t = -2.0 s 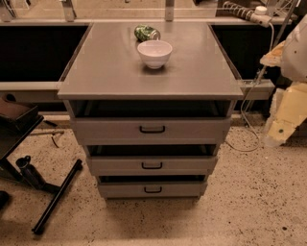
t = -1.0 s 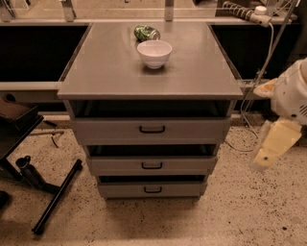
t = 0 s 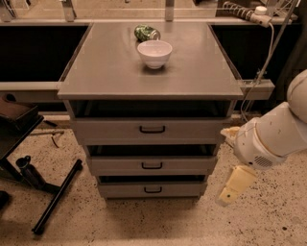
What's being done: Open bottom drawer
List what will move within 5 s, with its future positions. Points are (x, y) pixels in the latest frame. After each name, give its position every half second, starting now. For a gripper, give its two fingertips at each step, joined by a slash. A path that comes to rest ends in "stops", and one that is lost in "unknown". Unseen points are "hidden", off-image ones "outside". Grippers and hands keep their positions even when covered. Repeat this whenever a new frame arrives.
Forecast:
white robot gripper with yellow fingers: (221, 132)/(220, 204) (217, 147)/(220, 220) (212, 173)/(216, 236) (204, 197)/(206, 244) (196, 202)/(198, 244) (186, 201)/(190, 244) (171, 197)/(176, 244) (169, 194)/(174, 242) (166, 185)/(168, 231) (166, 181)/(166, 225) (168, 180)/(165, 221)

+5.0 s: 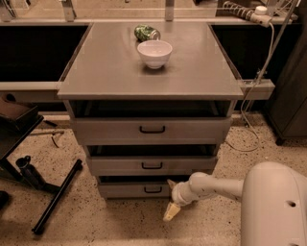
white robot gripper with yellow fingers: (168, 180)/(165, 221) (167, 179)/(164, 218) (166, 178)/(162, 215) (166, 177)/(161, 213) (166, 177)/(160, 213) (166, 177)/(160, 214) (166, 179)/(162, 217) (166, 186)/(166, 222) (166, 190)/(168, 228) (163, 184)/(164, 221) (160, 181)/(161, 217)

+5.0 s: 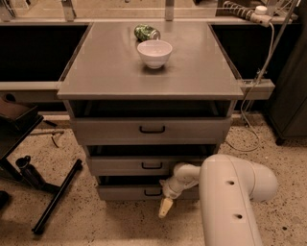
gray drawer with black handle: (153, 188) (153, 188) (153, 189) (153, 191) (153, 195) (153, 198) (153, 201) (153, 202) (153, 206) (153, 208) (153, 213)
white robot gripper with yellow fingers: (160, 181)/(161, 217) (159, 180)/(160, 217) (160, 181)/(160, 218) (161, 186)/(163, 223) (163, 190)/(164, 226) (165, 196)/(167, 233) (167, 202)/(169, 241) (167, 204)/(169, 241) (169, 209)/(171, 244) (173, 215)/(175, 244) (177, 224)/(181, 244)

